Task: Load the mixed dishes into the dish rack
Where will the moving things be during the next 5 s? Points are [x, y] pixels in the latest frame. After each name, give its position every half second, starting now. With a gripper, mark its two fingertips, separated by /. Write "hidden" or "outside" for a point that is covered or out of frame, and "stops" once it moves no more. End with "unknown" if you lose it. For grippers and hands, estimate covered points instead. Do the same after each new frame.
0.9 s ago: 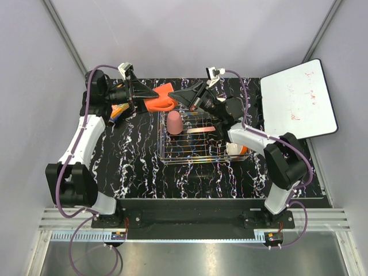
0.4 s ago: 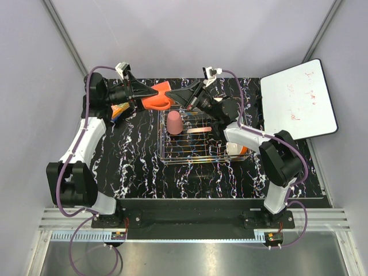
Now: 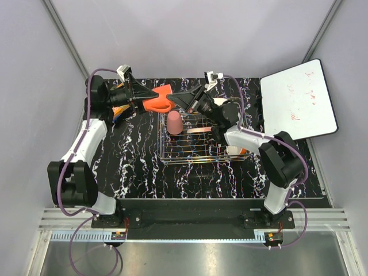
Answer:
orange mug: [159, 98] [149, 96] [153, 109] [167, 127] [171, 133] [173, 141] [173, 145] stops
robot's left gripper: [159, 103]/[158, 94] [144, 100]/[142, 91] [146, 110]/[155, 108] [156, 121]/[169, 127] [162, 125]/[175, 132] [166, 133]/[178, 141] [166, 138]/[177, 148] [167, 138]/[178, 148] [164, 133]/[178, 145] [158, 111]/[175, 125] [133, 118]/[152, 129]
robot's right gripper: [167, 96]/[167, 96] [176, 107]/[175, 105] [206, 105]/[210, 86] [207, 117]/[218, 103] [214, 120]/[226, 106] [213, 121]/[225, 109] [213, 123]/[226, 111] [213, 124]/[225, 113] [213, 125]/[226, 115] [227, 123]/[248, 124] [233, 134]/[255, 134]

